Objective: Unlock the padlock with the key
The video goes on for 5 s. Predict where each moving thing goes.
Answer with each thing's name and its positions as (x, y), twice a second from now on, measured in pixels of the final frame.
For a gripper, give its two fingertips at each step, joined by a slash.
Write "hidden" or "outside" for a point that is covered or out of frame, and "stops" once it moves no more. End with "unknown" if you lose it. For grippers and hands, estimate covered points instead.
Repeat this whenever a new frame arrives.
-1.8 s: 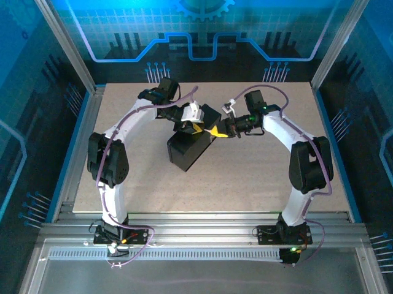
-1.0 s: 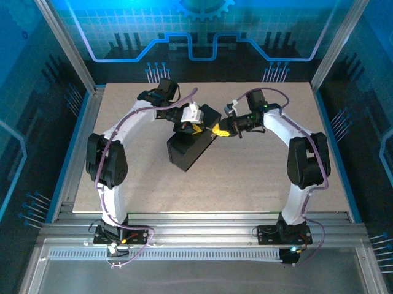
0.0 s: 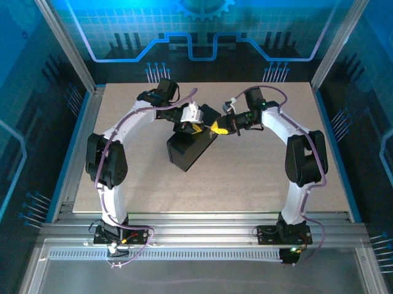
robot's right gripper: (212, 129)/(212, 130) (212, 130)/(212, 130) (212, 133)/(212, 133) (212, 132)/(212, 132) (212, 132)/(212, 132) (212, 130)/(212, 131) (211, 131)/(211, 131) (209, 129)/(209, 129) (205, 128)/(206, 129) (219, 124)/(221, 125) (218, 133)/(220, 129)

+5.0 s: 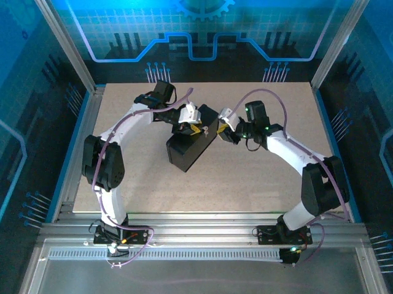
small silver keys on a ring: (205, 130) (205, 130) (205, 131) (204, 131) (204, 132) (203, 132) (202, 133) (203, 134) (202, 132) (198, 131) (197, 131)
robot's left gripper: (200, 125)/(199, 130) (199, 126)/(198, 131) (199, 126)/(198, 131) (199, 126)/(198, 131) (198, 126)/(197, 132) (197, 127)/(196, 132) (197, 127)/(197, 132) (198, 124)/(197, 134) (192, 115)/(193, 125) (184, 96)/(190, 101) (166, 117)/(173, 118)
robot's right gripper: (218, 132)/(220, 129) (209, 128)/(210, 123) (209, 128)/(210, 123) (208, 130)/(210, 125) (204, 132)/(206, 128) (204, 130)/(204, 130) (204, 132)/(204, 131) (206, 135)/(207, 133) (209, 138)/(212, 133) (201, 129)/(204, 120) (197, 133)/(200, 122)

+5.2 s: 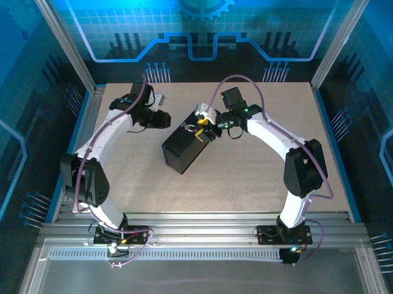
black box with Starry Night lid: (189, 139) (189, 138) (194, 134) (194, 131) (194, 129) stops
small silver keys on a ring: (196, 131) (196, 130) (199, 124) hidden hidden hidden hidden (206, 110) (242, 142) (256, 157) (256, 158)
small black padlock: (192, 128) (191, 127) (196, 123) (194, 120) (191, 117) (189, 114) (192, 110) (206, 99) (240, 135) (254, 151) (254, 151)
robot's left gripper: (160, 123)/(168, 123) (160, 134)/(168, 134) (172, 139)/(180, 139) (178, 138)/(185, 138) (179, 137)/(186, 138) (181, 140)/(187, 140) (181, 140)/(187, 140) (177, 133)/(184, 133) (172, 127)/(180, 128) (170, 126)/(179, 126) (160, 123)/(180, 123)
robot's right gripper: (197, 135)/(199, 125) (197, 130)/(199, 126) (200, 123)/(203, 123) (197, 118)/(201, 119) (194, 118)/(197, 119) (189, 114)/(193, 114) (192, 109)/(196, 110) (206, 99)/(210, 100) (252, 137)/(256, 138) (252, 147)/(263, 151) (243, 125)/(262, 128)

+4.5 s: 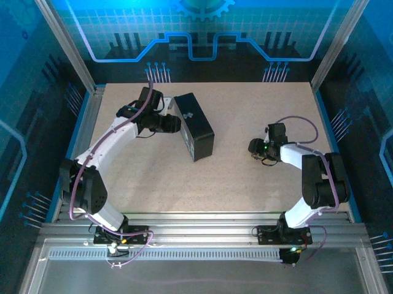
black box with Starry Night lid: (194, 127) (194, 127) (194, 127) (194, 127) (193, 127) (193, 126) (193, 126) (197, 124) (209, 122) (210, 125) (210, 126)
robot's left gripper: (170, 126)/(179, 126) (160, 123)/(180, 123) (148, 112)/(170, 112) (138, 109)/(161, 107) (138, 109)/(161, 107) (138, 109)/(161, 107) (138, 109)/(161, 107) (144, 110)/(166, 109) (168, 114)/(189, 115) (176, 121)/(196, 122) (179, 121)/(198, 121)
robot's right gripper: (252, 147)/(263, 151) (242, 124)/(262, 127) (199, 124)/(217, 115) (188, 130)/(206, 119) (187, 130)/(205, 119) (188, 129)/(207, 118) (188, 131)/(207, 120) (193, 129)/(210, 124) (215, 125)/(227, 131) (217, 132)/(228, 139) (220, 133)/(232, 140)

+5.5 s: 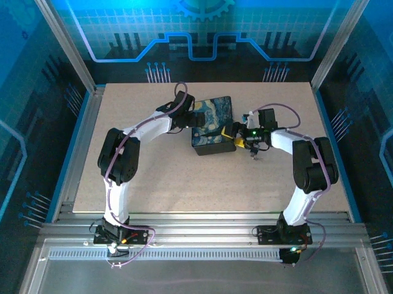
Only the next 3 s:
black box with Starry Night lid: (213, 126) (207, 127) (193, 130) (180, 131) stops
robot's left gripper: (180, 123)/(199, 121) (175, 123)/(194, 121) (162, 123)/(182, 120) (147, 122)/(168, 116) (132, 134)/(153, 130) (126, 141)/(147, 139) (127, 138)/(147, 138)
robot's right gripper: (223, 133)/(233, 141) (223, 131)/(233, 141) (196, 139)/(207, 145) (181, 137)/(194, 141) (254, 137)/(274, 137) (258, 139)/(278, 138) (254, 138)/(275, 135)

